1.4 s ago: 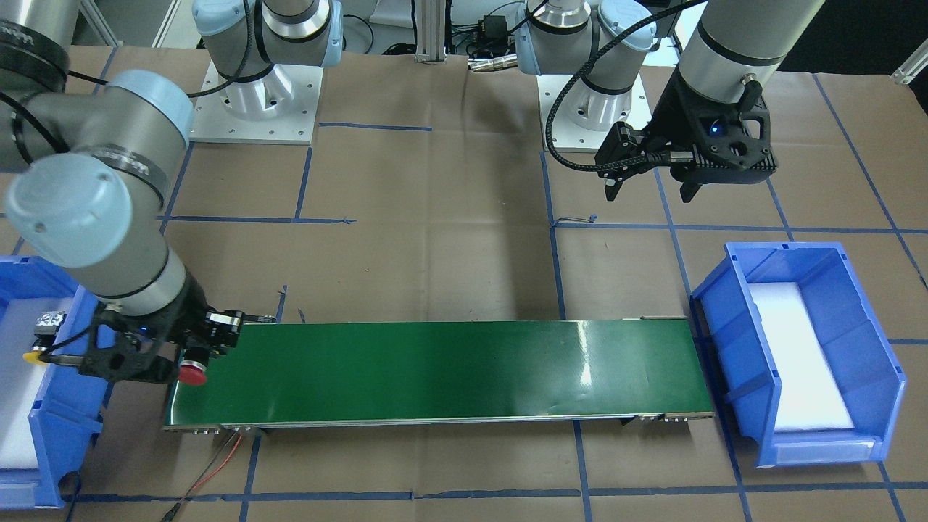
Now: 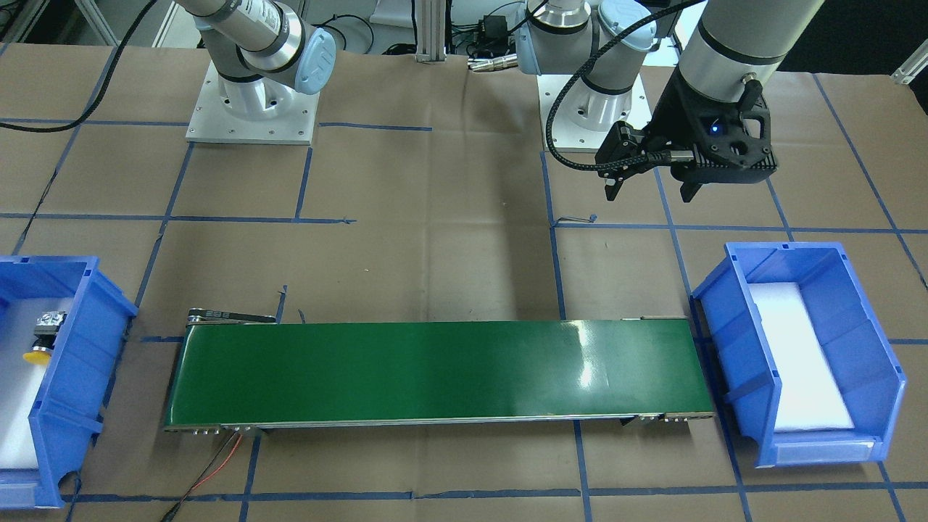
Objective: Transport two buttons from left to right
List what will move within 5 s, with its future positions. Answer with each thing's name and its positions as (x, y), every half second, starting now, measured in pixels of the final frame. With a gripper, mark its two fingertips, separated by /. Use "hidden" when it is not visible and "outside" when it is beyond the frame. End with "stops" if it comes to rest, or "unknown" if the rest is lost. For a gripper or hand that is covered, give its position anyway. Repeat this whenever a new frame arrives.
robot's right gripper: outside (13, 395)/outside (27, 402)/outside (29, 402)/outside (34, 401)/outside outside outside (140, 250)/(51, 250) (273, 165)/(196, 167) (296, 146)/(223, 147) (287, 148)/(215, 147)

